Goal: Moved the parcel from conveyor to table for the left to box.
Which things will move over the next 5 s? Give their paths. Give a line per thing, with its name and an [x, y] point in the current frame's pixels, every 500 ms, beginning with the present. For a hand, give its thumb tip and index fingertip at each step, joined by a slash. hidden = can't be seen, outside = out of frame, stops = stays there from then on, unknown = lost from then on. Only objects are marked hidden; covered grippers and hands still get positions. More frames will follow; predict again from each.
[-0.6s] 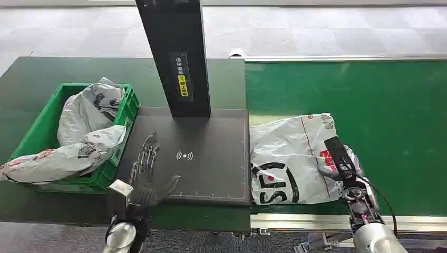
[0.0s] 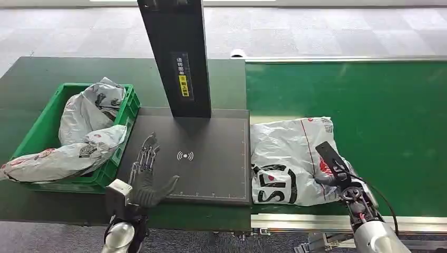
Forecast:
white plastic SF parcel bag: [296, 162] [308, 140] [320, 118] [344, 90] [290, 94] [266, 119] [240, 145] [211, 168] [201, 167] [194, 161] [195, 161]
left robot hand: [177, 176]/[154, 133] [177, 177]/[154, 134] [177, 178]/[154, 135] [179, 177]/[155, 132] [177, 176]/[154, 132] [175, 178]/[153, 133] [175, 179]/[153, 135] [182, 182]/[160, 137] [183, 182]/[162, 138] [184, 181]/[163, 138] [187, 179]/[162, 137]
right robot hand: [316, 178]/[331, 160] [332, 159]/[349, 147] [348, 140]/[367, 134] [372, 132]/[397, 129] [316, 127]/[330, 113] [293, 140]/[302, 125] [269, 156]/[275, 139] [243, 176]/[247, 157] [232, 170]/[236, 148] [233, 163]/[244, 124] [247, 160]/[270, 120]

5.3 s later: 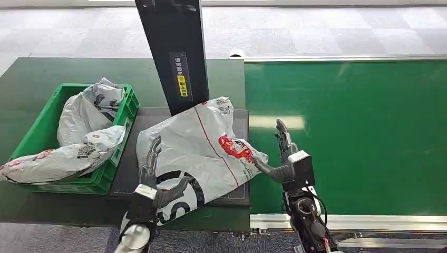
white plastic SF parcel bag: [195, 161] [197, 157] [198, 156] [199, 155] [201, 154] [201, 153] [201, 151] [175, 120] [81, 64] [49, 62] [61, 89]
left robot hand: [189, 178]/[159, 136] [192, 180]/[186, 149] [193, 181]/[197, 154] [195, 181]/[202, 161] [196, 182]/[199, 167] [196, 181]/[195, 167] [196, 180]/[194, 166] [172, 162]/[165, 149] [100, 123]/[93, 109] [75, 89]/[69, 76] [83, 106]/[69, 93]
right robot hand: [254, 159]/[278, 120] [255, 163]/[278, 123] [256, 165]/[280, 125] [256, 165]/[280, 126] [258, 167]/[280, 126] [259, 166]/[283, 126] [261, 166]/[284, 126] [261, 165]/[286, 126] [261, 167]/[286, 131] [261, 177]/[286, 140] [257, 182]/[279, 143]

